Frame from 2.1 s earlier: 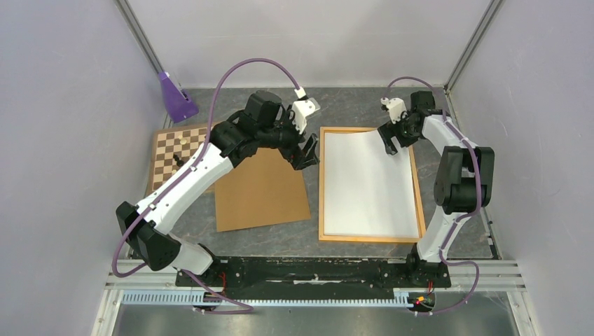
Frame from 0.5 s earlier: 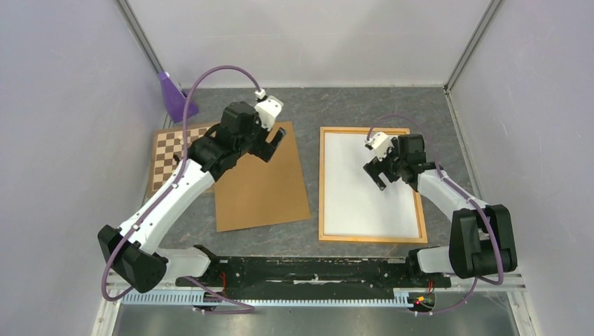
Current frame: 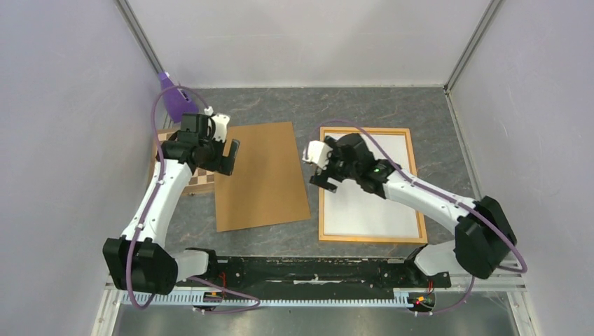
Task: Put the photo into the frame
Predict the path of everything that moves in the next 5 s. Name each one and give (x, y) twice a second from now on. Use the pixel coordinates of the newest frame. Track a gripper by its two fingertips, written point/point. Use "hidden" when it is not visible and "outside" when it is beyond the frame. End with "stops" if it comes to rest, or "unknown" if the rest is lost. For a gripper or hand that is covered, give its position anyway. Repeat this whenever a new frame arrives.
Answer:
brown backing board: (259, 175) (259, 175) (259, 175) (259, 175) (259, 175) (262, 171) (266, 163) (270, 154) (274, 140) stops
robot's left gripper: (206, 161)/(231, 168) (205, 190)/(227, 188) (210, 203)/(229, 196) (215, 201)/(232, 193) (222, 200)/(236, 191) (224, 194)/(234, 188) (228, 179)/(231, 177) (236, 162)/(236, 162) (249, 145)/(249, 145) (252, 136)/(252, 136) (253, 133)/(253, 133)
robot's right gripper: (319, 180)/(328, 153) (293, 199)/(300, 174) (290, 197)/(299, 173) (292, 199)/(301, 175) (291, 197)/(301, 175) (291, 195)/(301, 174) (292, 191)/(302, 170) (292, 182)/(305, 159) (297, 138)/(319, 119) (305, 131)/(328, 116) (302, 121)/(325, 111)

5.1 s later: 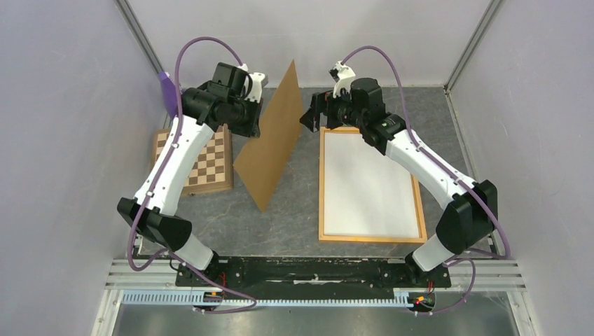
brown backing board: (273, 139) (285, 140) (298, 141) (307, 143) (313, 145) (318, 147) (324, 151) (333, 161) (348, 175) (359, 188) (366, 188)
robot's left gripper: (259, 135)/(259, 135) (282, 140)/(282, 140) (296, 143)/(296, 143) (309, 149)/(315, 153) (314, 155)/(324, 161) (317, 158)/(329, 166) (308, 149)/(321, 158) (301, 141)/(313, 149) (301, 142)/(313, 150) stops
robot's right gripper: (301, 119)/(323, 112) (307, 98)/(326, 99) (311, 100)/(329, 103) (315, 112)/(332, 117) (326, 119)/(336, 122) (342, 124)/(344, 125) (351, 124)/(352, 125) (362, 139)/(363, 139) (380, 151)/(380, 151) (389, 163)/(390, 163) (396, 160)/(396, 160)

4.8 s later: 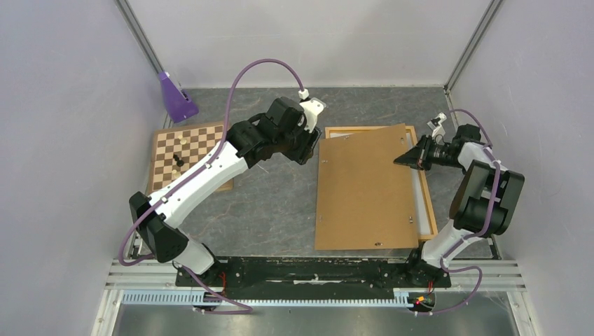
brown backing board: (366, 188) (366, 187) (367, 182) (374, 170) (382, 168) (384, 177) (383, 178) (381, 178) stops
robot's left gripper: (300, 146)/(312, 155) (301, 147)/(313, 156) (301, 147)/(312, 156) (300, 147)/(312, 156) (301, 147)/(312, 156) (302, 149)/(313, 158) (301, 149)/(312, 158) (303, 157)/(316, 165) (309, 165)/(328, 168) (318, 172)/(334, 172) (318, 171)/(334, 170)
robot's right gripper: (396, 161)/(396, 161) (396, 159)/(397, 159) (396, 154)/(396, 155) (405, 140)/(406, 140) (415, 143)/(415, 143) (414, 150)/(414, 150) (410, 150)/(410, 150) (408, 147)/(409, 148) (405, 147)/(406, 147) (405, 148)/(405, 148) (400, 149)/(400, 149)

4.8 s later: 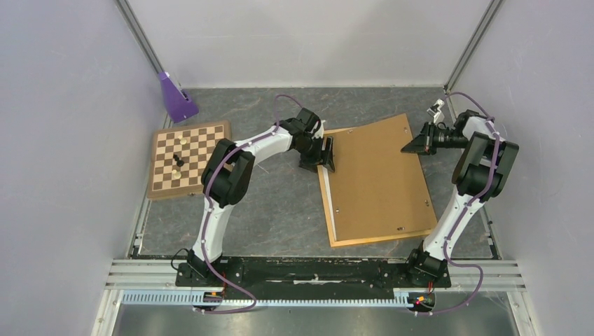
brown backing board: (379, 179) (376, 176) (372, 182) (367, 183) stops
wooden picture frame: (375, 184) (374, 184) (370, 186) (366, 187) (362, 187) (360, 187) (359, 187) (361, 184) stops
robot's left gripper: (318, 172)/(334, 171) (318, 170)/(334, 170) (316, 170)/(332, 170) (313, 169)/(330, 170) (311, 167)/(328, 168) (309, 165)/(327, 166) (309, 165)/(326, 166) (310, 163)/(327, 164) stops
robot's right gripper: (402, 150)/(402, 150) (397, 147)/(397, 147) (394, 153)/(394, 153) (392, 158)/(392, 158) (390, 160)/(390, 160) (389, 160)/(389, 160) (388, 162)/(388, 162) (386, 159)/(393, 160) (386, 156)/(399, 156) (392, 150)/(408, 148) (381, 150)/(398, 143)

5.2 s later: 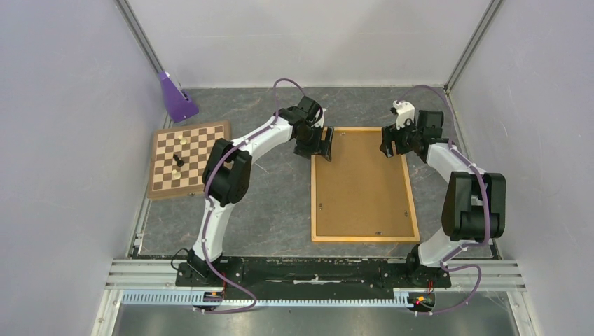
robot's left gripper: (312, 158)/(330, 160) (307, 150)/(326, 155) (301, 153)/(318, 160) (282, 166)/(299, 171) (286, 164)/(303, 169) (291, 171)/(308, 175) (307, 180)/(318, 182) (312, 183)/(318, 183) (312, 182)/(316, 183) (307, 177)/(310, 177) (307, 177)/(310, 177)
robot's right gripper: (381, 148)/(397, 140) (377, 148)/(394, 139) (354, 153)/(368, 141) (338, 154)/(350, 141) (330, 153)/(341, 140) (327, 150)/(337, 138) (330, 147)/(341, 137) (331, 145)/(343, 136) (329, 146)/(341, 137) (325, 141)/(337, 132) (322, 144)/(332, 135)

